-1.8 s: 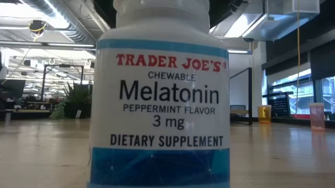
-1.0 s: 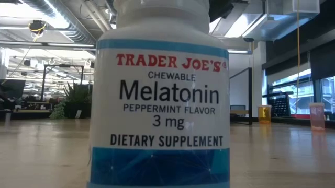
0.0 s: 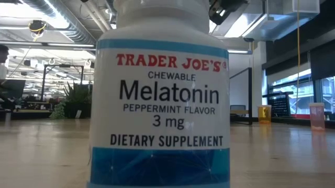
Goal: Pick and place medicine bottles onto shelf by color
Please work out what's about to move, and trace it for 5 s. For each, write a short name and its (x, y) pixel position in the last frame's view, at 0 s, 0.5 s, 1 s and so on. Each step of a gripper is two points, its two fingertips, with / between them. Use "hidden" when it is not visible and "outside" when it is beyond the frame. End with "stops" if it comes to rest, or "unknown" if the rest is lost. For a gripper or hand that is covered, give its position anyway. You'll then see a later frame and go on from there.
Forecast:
robot's left gripper: (86, 1)/outside (85, 0)/outside (80, 0)/outside outside outside stops
robot's right gripper: outside outside/(207, 2) outside outside outside outside outside outside outside outside/(159, 27) outside/(157, 26)

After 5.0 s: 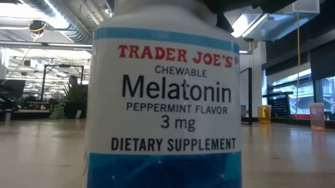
white melatonin bottle: (165, 95) (119, 94) (110, 94) (103, 94) (102, 94) (101, 94) (99, 94) (96, 93) (94, 93) stops
robot's right gripper: outside/(157, 26) outside/(163, 17) outside/(168, 5) outside outside outside outside/(113, 2) outside outside outside outside

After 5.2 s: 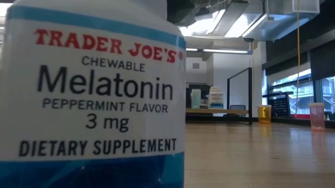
white melatonin bottle: (93, 93) (93, 93) (92, 95) (88, 95) (101, 95) (139, 29) (177, 7) (194, 39) (205, 54) (220, 69) (220, 84)
robot's left gripper: outside outside outside outside outside outside outside outside outside outside (95, 11)/(85, 1)
robot's right gripper: outside outside/(108, 13) outside/(109, 18) outside/(110, 12) outside/(113, 21) outside outside (195, 10)/(190, 18) (204, 30)/(200, 36) (223, 44)/(222, 47) (221, 64)/(219, 66)

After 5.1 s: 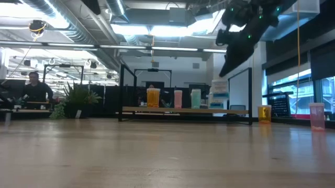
white melatonin bottle: (220, 89) (218, 95) stops
robot's left gripper: (99, 14)/(91, 5) (112, 20)/(112, 15) stops
robot's right gripper: (221, 71)/(220, 72) (220, 81)/(219, 82) (220, 81)/(219, 82) (221, 83)/(220, 82) (221, 83)/(221, 83) (219, 78)/(219, 78) (235, 61)/(233, 65) (284, 52)/(282, 59) (324, 72)/(323, 75) outside (318, 91)/(334, 95)

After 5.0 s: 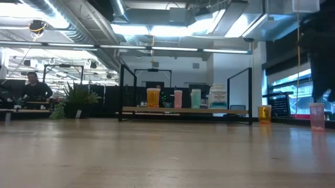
pink pill bottle: (317, 116) (317, 116) (316, 116) (316, 116) (315, 116) (285, 107) (231, 81) (216, 94) (201, 106) (192, 114) (192, 114)
robot's right gripper: (317, 89)/(333, 93) (323, 104)/outside (315, 109)/(334, 106) (311, 113)/(328, 109) (311, 110)/(318, 108) (282, 101)/(287, 99) (228, 74)/(231, 75) (196, 84)/(197, 86) (188, 107)/(188, 108) (189, 110)/(190, 111) (189, 87)/(189, 91)

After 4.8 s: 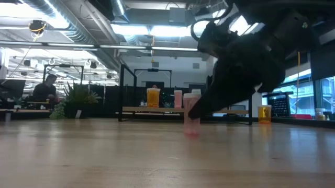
robot's left gripper: (113, 20)/(111, 12) (115, 20)/(113, 9) (155, 28)/(152, 17) (181, 70)/(183, 63) (183, 78)/(187, 72) (184, 91)/(186, 88) (190, 95)/(192, 91) (196, 92)/(200, 86) (197, 93)/(201, 88) (197, 101)/(201, 98) (195, 101)/(199, 99)
robot's right gripper: (191, 108)/(190, 109) (199, 55)/(196, 63) outside/(227, 5) (241, 4)/(234, 14) (249, 21)/(241, 27) (256, 33)/(248, 37) (257, 35)/(250, 39) (267, 33)/(256, 40) stops

